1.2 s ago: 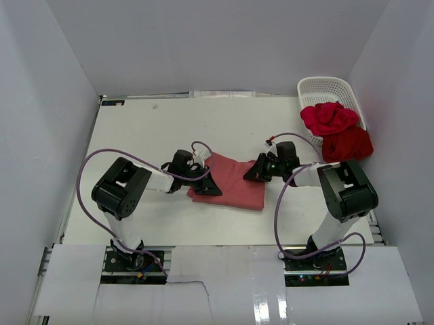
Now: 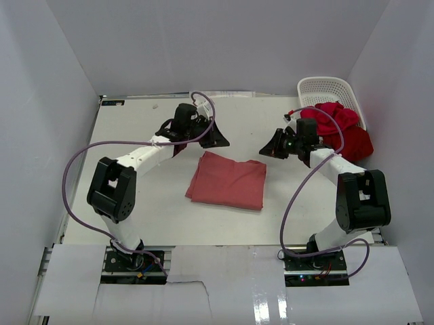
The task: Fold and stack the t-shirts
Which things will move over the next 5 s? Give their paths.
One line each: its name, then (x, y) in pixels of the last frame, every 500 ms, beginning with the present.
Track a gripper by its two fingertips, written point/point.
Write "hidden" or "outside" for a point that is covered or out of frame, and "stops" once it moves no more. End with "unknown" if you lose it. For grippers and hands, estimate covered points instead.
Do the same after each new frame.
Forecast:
folded salmon-red t-shirt: (229, 181) (229, 181) (229, 181) (230, 181) (230, 181) (223, 177) (193, 161) (179, 154) (179, 154) (179, 154) (175, 150)
robot's left gripper: (229, 144)/(229, 144) (219, 165)/(219, 165) (202, 156)/(202, 156) (188, 150)/(205, 144) (192, 169)/(206, 166) (197, 171)/(198, 171) (157, 151)/(162, 150) (146, 110)/(157, 106) (183, 154)/(191, 153) (184, 157)/(191, 157) (179, 153)/(186, 152)
robot's right gripper: (260, 152)/(260, 152) (260, 171)/(260, 171) (263, 174)/(263, 174) (261, 156)/(271, 158) (262, 154)/(272, 156) (262, 156)/(272, 158) (260, 157)/(270, 159) (257, 160)/(268, 162) (255, 161)/(265, 163) stops

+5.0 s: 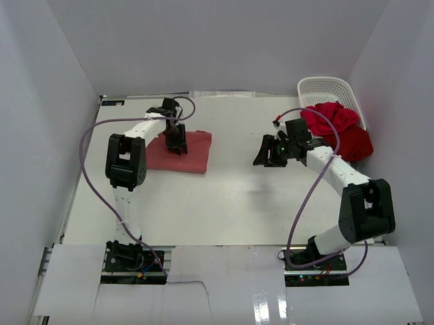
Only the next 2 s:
folded salmon-red t-shirt: (176, 150) (147, 128) (133, 118) (129, 117) (125, 116)
robot's left gripper: (179, 153)/(186, 152) (149, 125)/(158, 122) (125, 119)/(137, 116) (125, 117)/(141, 112) (133, 123)/(155, 119)
robot's right gripper: (254, 163)/(264, 164) (249, 158)/(258, 160) (245, 159)/(254, 160) (244, 162)/(253, 164) (242, 167)/(251, 167)

